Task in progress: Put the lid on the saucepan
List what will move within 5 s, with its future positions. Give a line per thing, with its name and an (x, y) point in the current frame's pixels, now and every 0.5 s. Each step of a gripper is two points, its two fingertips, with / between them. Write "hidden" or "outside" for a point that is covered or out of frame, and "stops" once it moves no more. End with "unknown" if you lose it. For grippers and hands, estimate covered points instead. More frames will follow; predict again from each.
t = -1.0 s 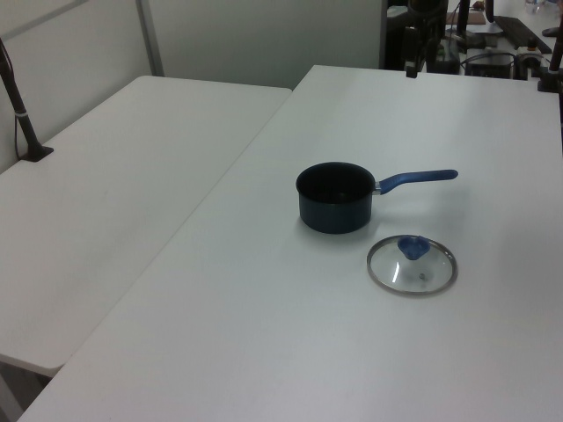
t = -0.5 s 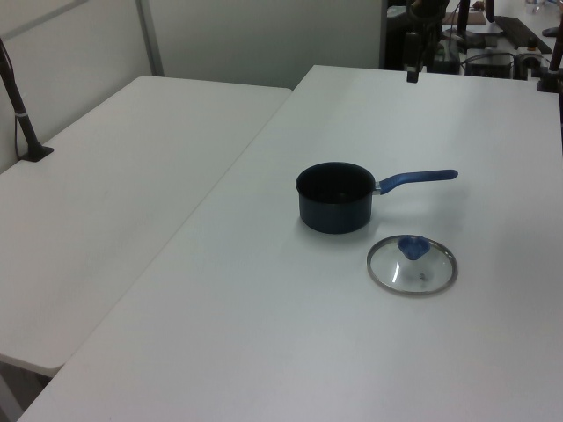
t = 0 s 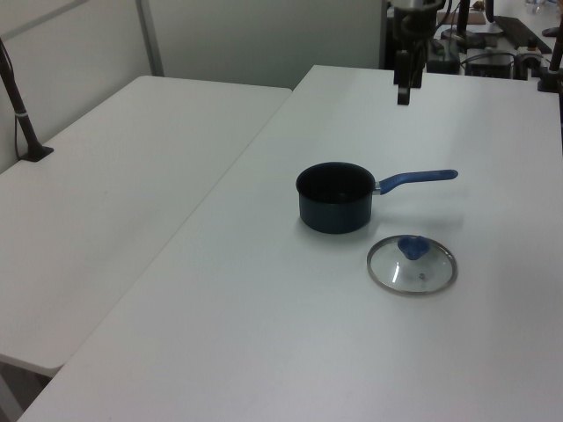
glass lid with blue knob: (413, 263) (413, 263) (413, 263) (413, 263) (416, 257) (388, 206) (364, 186) (345, 180) (335, 177) stops
gripper: (416, 89)/(404, 104) (424, 165)/(417, 188) (429, 213)/(427, 241) (411, 240)/(408, 265) (413, 240)/(411, 259) (388, 189)/(384, 205) (369, 161)/(361, 175) (348, 162)/(338, 175) (338, 159)/(327, 172) (338, 162)/(326, 177) (346, 136)/(328, 156)

